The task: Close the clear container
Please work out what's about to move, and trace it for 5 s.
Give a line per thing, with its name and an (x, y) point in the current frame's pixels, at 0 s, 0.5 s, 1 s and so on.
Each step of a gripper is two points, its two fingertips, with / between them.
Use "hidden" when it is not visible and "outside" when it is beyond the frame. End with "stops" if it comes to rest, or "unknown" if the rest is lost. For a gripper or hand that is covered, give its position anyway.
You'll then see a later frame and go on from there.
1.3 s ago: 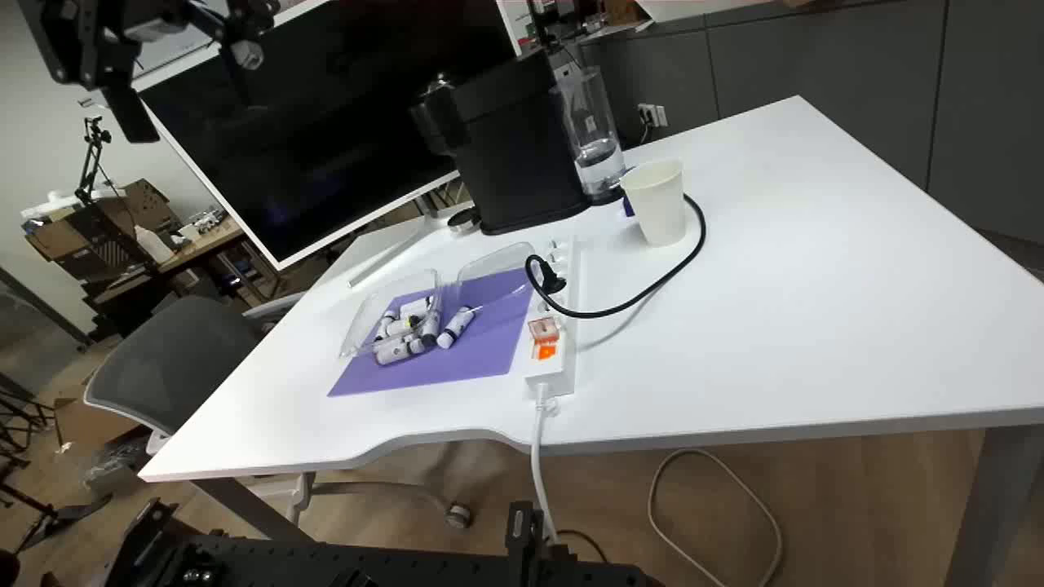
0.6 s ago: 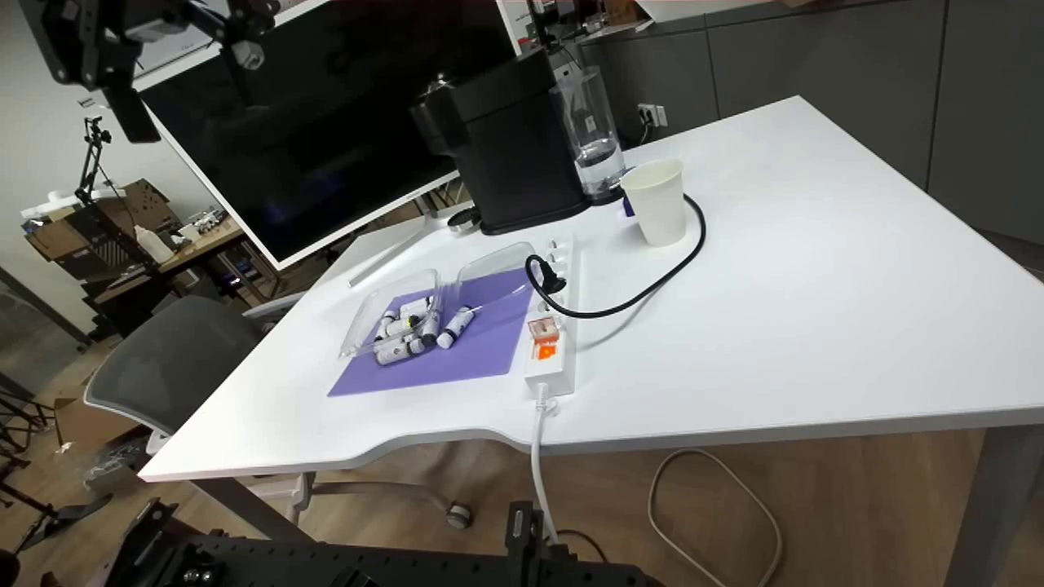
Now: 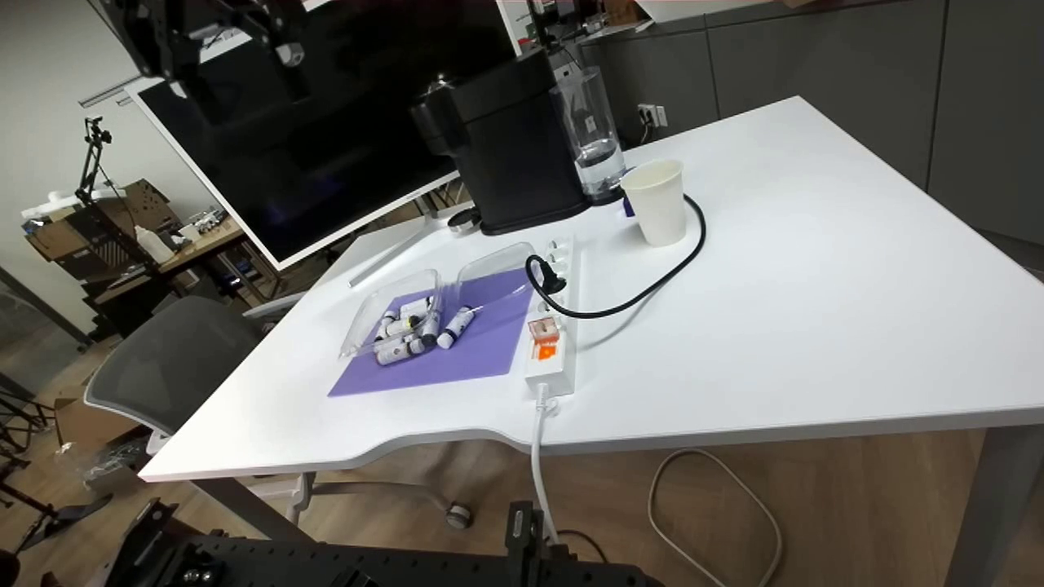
gripper: (305, 97)/(228, 121) (425, 123)/(367, 129) (441, 212)/(394, 204) (450, 211)/(405, 200) (469, 244)/(439, 217) (482, 287)/(461, 250) (500, 310)/(483, 269) (522, 312)/(503, 271) (534, 304)/(510, 267) (524, 297)/(497, 263) (514, 288)/(481, 257)

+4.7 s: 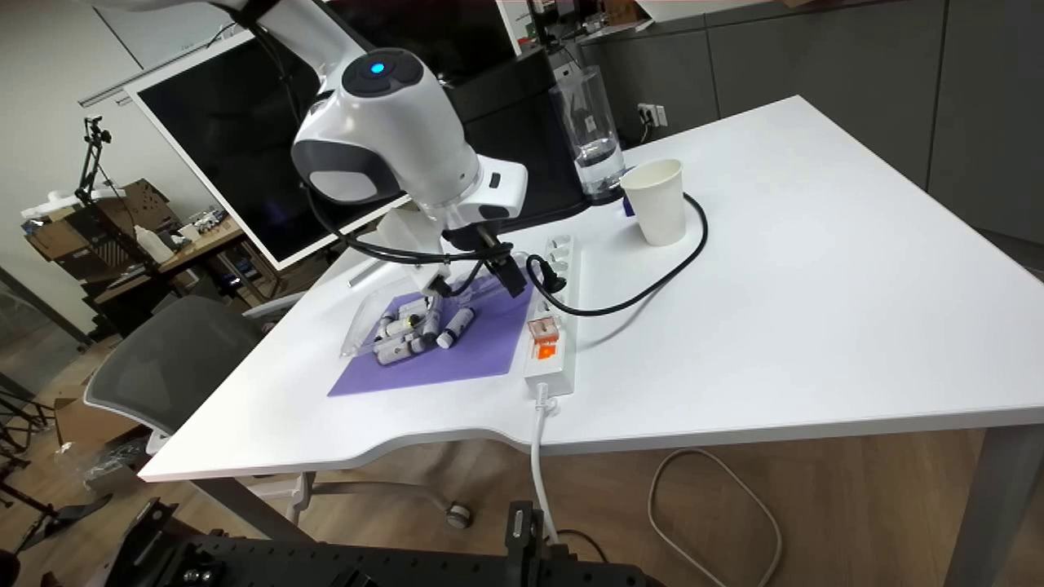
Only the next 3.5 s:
clear plastic hinged container: (436, 298) (433, 295) (424, 292) (417, 294) (409, 297) (402, 300) (398, 308) (395, 316)
gripper: (519, 294)/(490, 260) (506, 278)/(469, 249) (481, 263)/(434, 243) (465, 250)/(411, 239) (441, 240)/(385, 237) (415, 240)/(359, 245) (397, 250)/(341, 263) (383, 270)/(326, 287)

